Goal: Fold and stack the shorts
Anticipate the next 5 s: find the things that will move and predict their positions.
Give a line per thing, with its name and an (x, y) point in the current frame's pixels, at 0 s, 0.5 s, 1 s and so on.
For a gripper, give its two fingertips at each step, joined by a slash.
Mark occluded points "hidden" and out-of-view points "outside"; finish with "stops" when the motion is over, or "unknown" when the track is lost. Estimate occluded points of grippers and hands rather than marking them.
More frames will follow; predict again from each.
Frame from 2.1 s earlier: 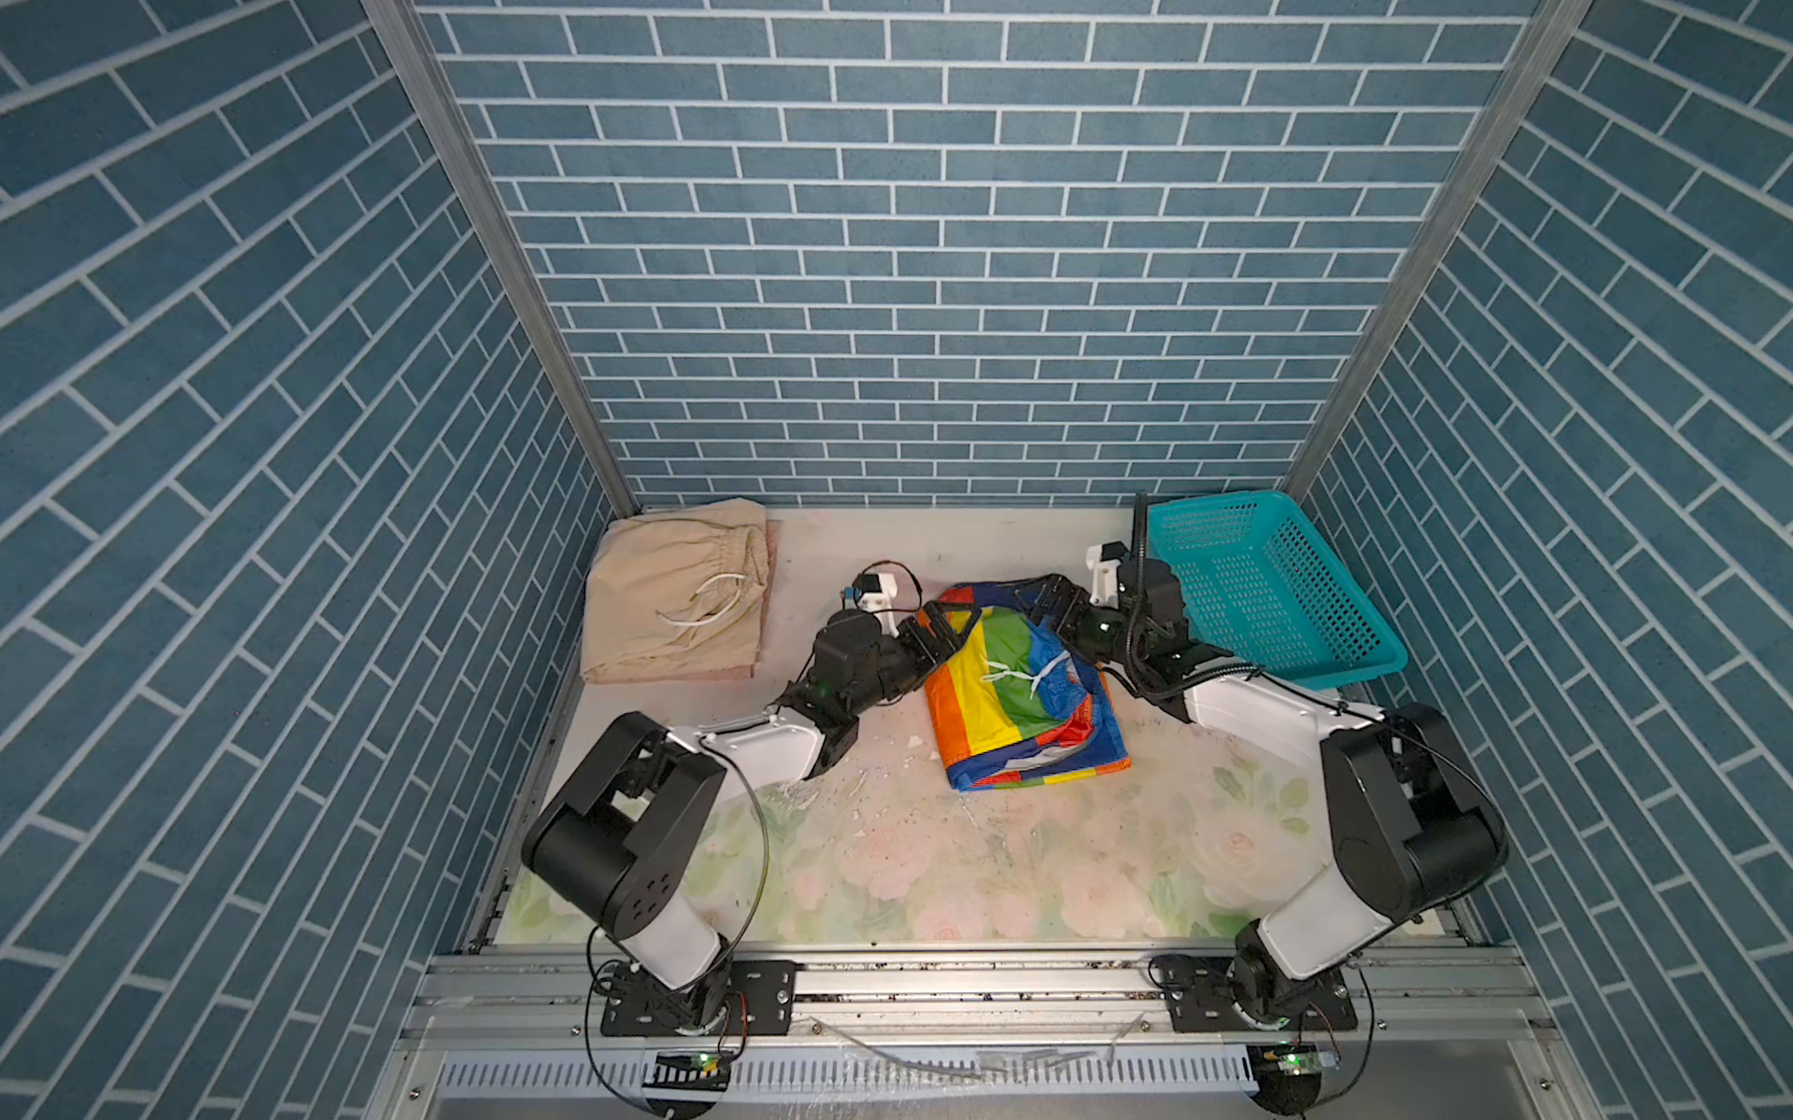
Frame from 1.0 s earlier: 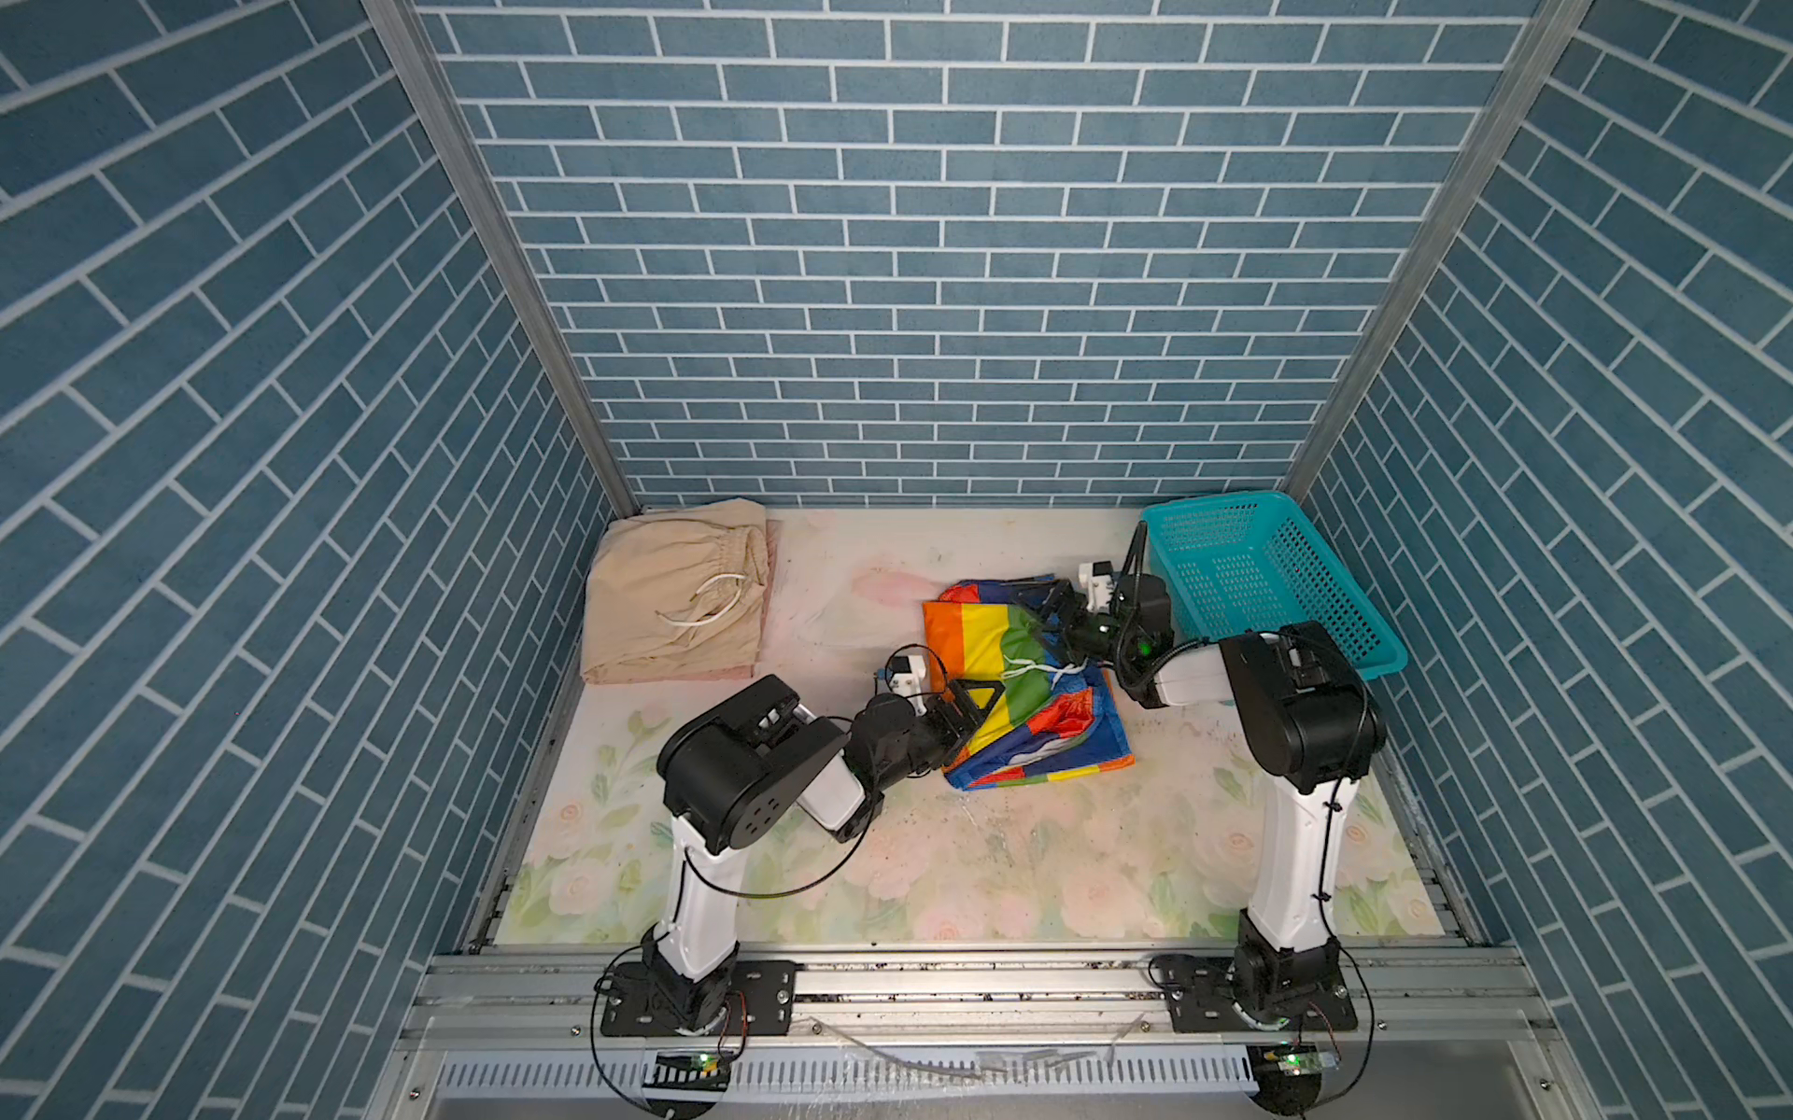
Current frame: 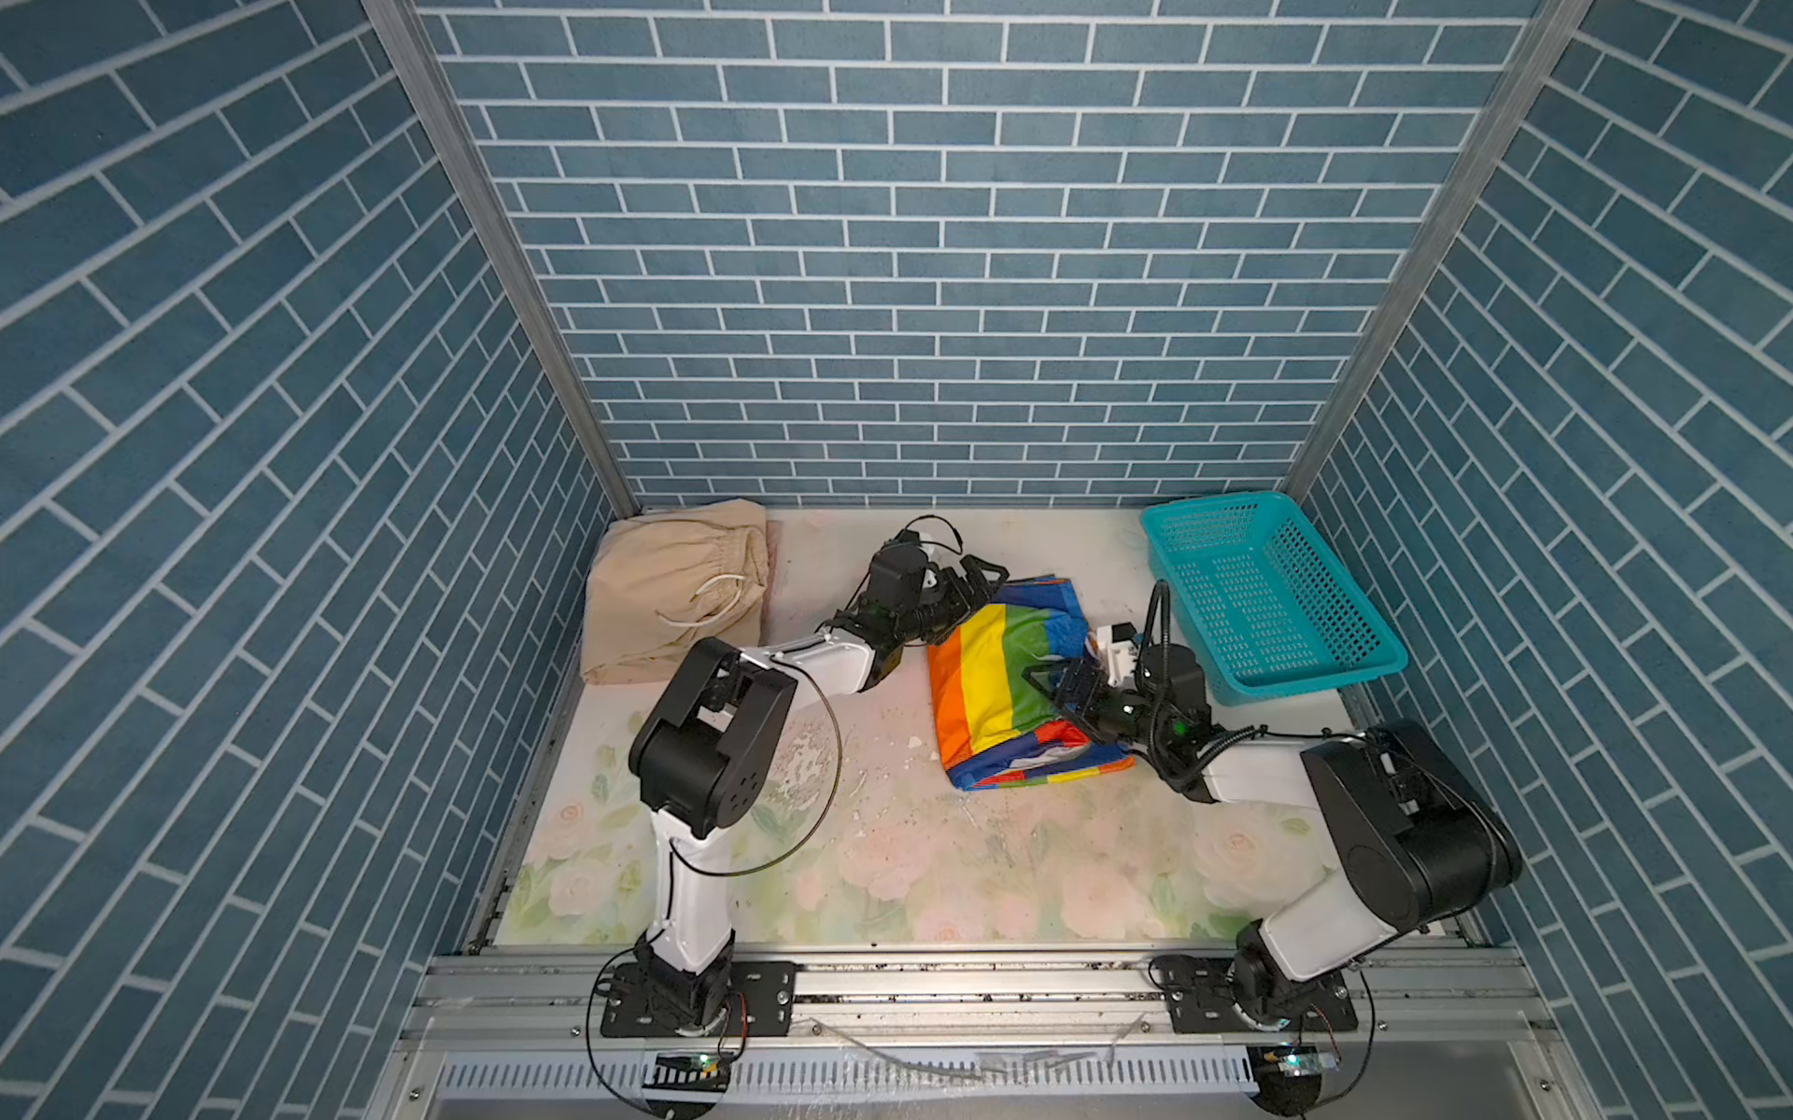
rainbow striped shorts: (1023, 683) (1023, 683) (1023, 683) (1023, 683) (1023, 683) (1026, 683) (998, 678) (908, 656) (812, 626) (765, 598) (746, 564)
robot's left gripper: (968, 606)/(1006, 573) (947, 633)/(987, 600) (930, 620)/(978, 597) (907, 649)/(962, 636) (918, 686)/(965, 677) (944, 694)/(964, 691) (944, 675)/(946, 675) (835, 617)/(837, 618) (766, 545)/(768, 546) (732, 529)/(734, 530) (706, 505)/(708, 506)
robot's right gripper: (1027, 672)/(1055, 699) (1037, 692)/(1063, 720) (1058, 679)/(1087, 703) (1079, 677)/(1129, 696) (1085, 686)/(1139, 706) (1091, 685)/(1145, 704) (1093, 683)/(1147, 703) (1037, 666)/(1089, 678) (968, 628)/(1019, 635) (943, 640)/(993, 645) (910, 608)/(956, 609)

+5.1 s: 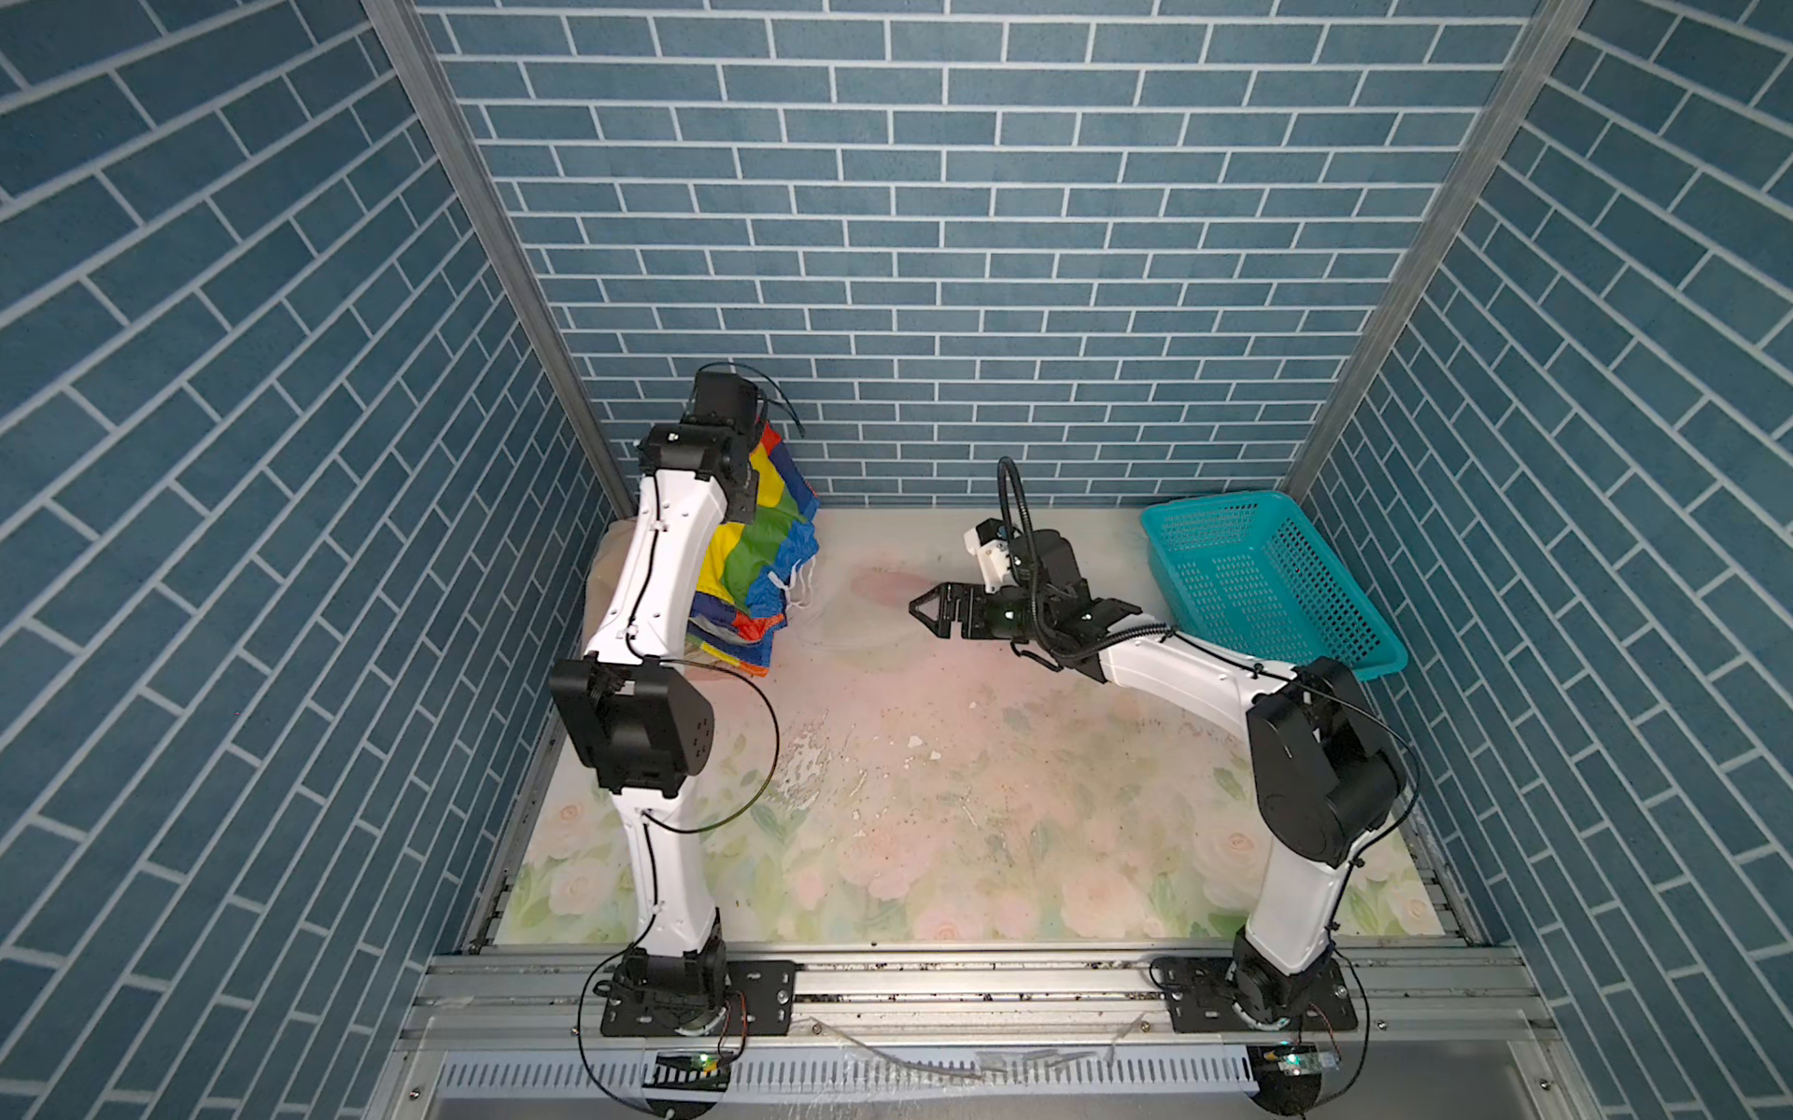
rainbow striped shorts: (742, 557) (743, 553) (721, 549) (708, 561) (686, 566) (680, 575) stops
teal plastic basket: (1266, 591) (1266, 591) (1266, 591) (1266, 591) (1266, 591) (1266, 591) (1266, 591) (1266, 591) (1266, 592) (1230, 591) (1140, 583)
robot's left gripper: (702, 504)/(705, 504) (717, 509)/(719, 509) (665, 505)/(668, 505) (645, 536)/(648, 535) (602, 548)/(605, 548) (591, 564)/(594, 563) (577, 584)/(639, 569) (632, 476)/(706, 460) (888, 532)/(962, 549) (942, 558)/(1015, 586) (916, 577)/(987, 602)
robot's right gripper: (910, 608)/(956, 610) (909, 610)/(955, 611) (905, 613)/(952, 613) (891, 617)/(937, 616) (879, 614)/(925, 614) (876, 615)/(922, 615) (875, 616)/(920, 616) (956, 576)/(1014, 573) (1156, 581)/(1226, 588) (1171, 629)/(1202, 633) (1079, 625)/(1089, 625)

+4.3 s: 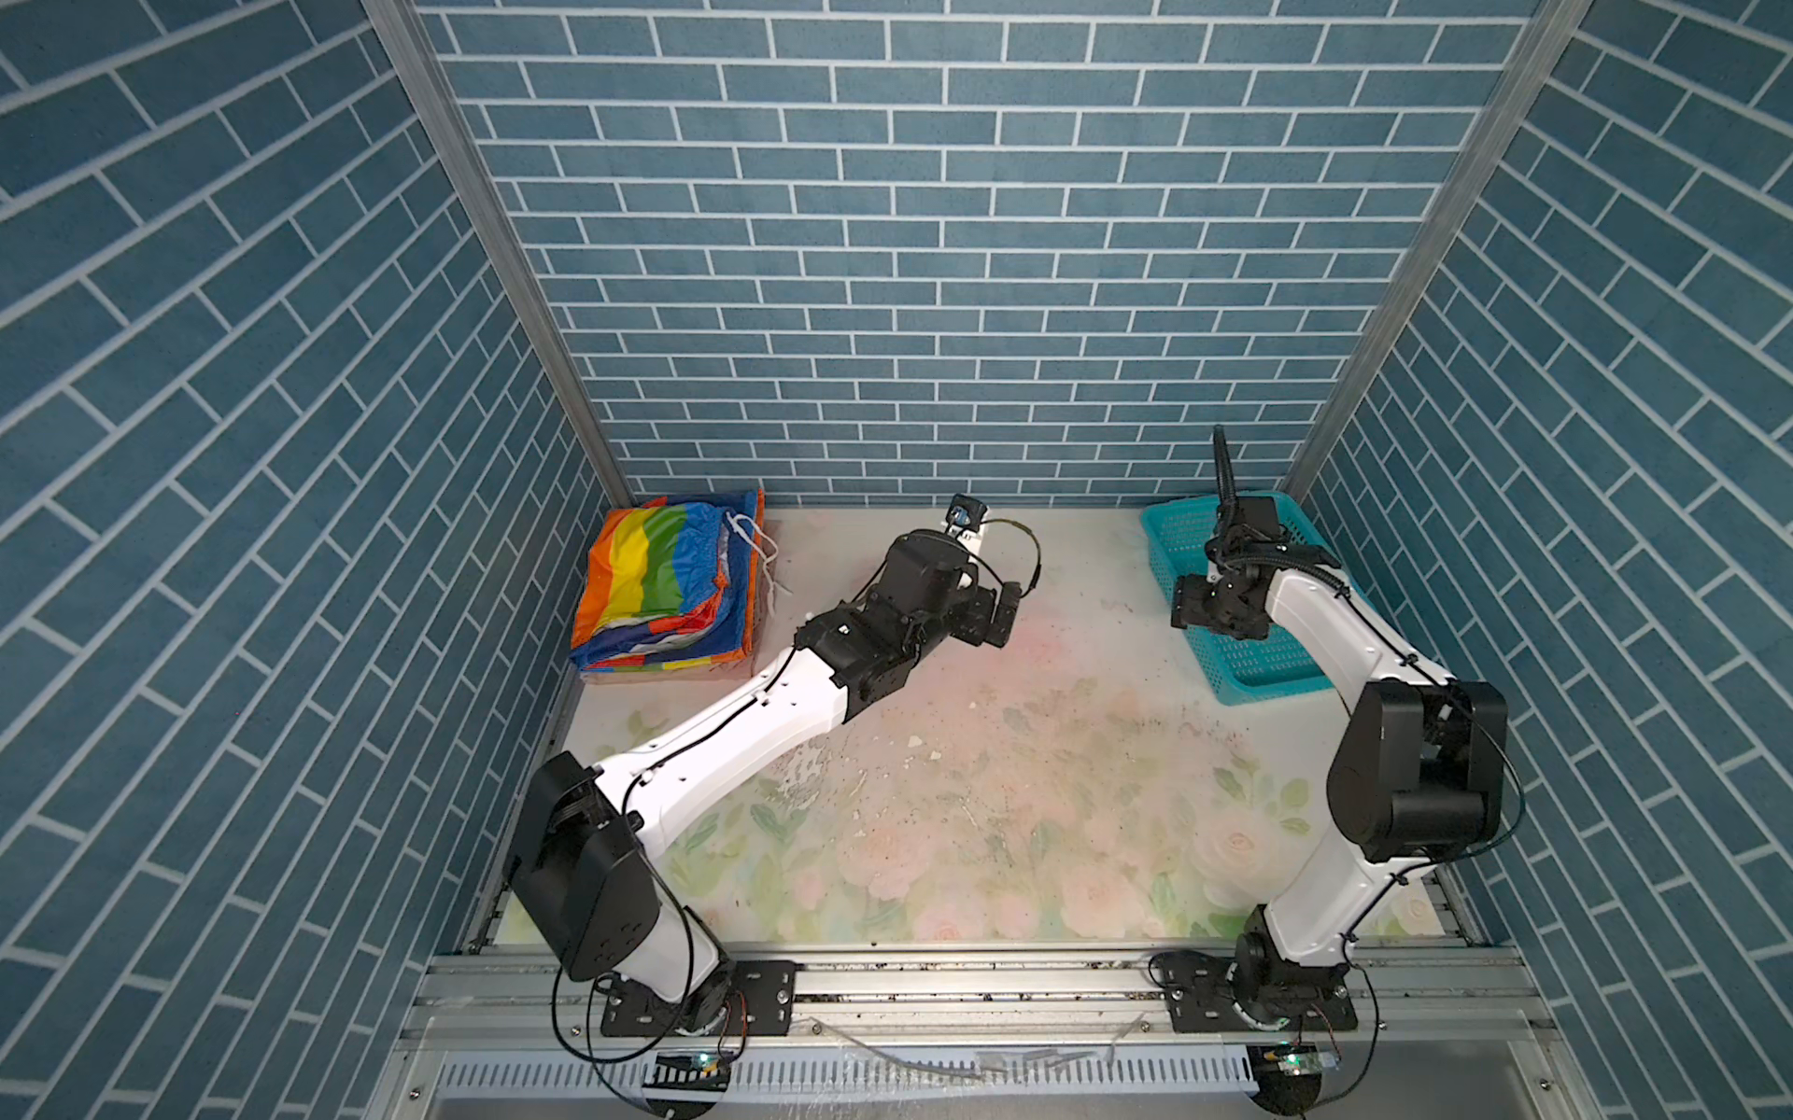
teal plastic basket: (1266, 594) (1176, 586) (1085, 578) (1034, 574) stops
robot's left gripper: (944, 560)/(1016, 588) (934, 568)/(1005, 594) (869, 582)/(942, 601) (850, 591)/(923, 608) (751, 586)/(831, 596) (657, 685)/(729, 674) (688, 662)/(758, 656) stops
robot's right gripper: (1174, 615)/(1227, 623) (1135, 626)/(1146, 627) (997, 604)/(1007, 606) (928, 589)/(960, 599) (1080, 509)/(1145, 525) (1223, 648)/(1297, 665) (1225, 669)/(1297, 689) (1199, 689)/(1271, 702) (1208, 654)/(1279, 668) stops

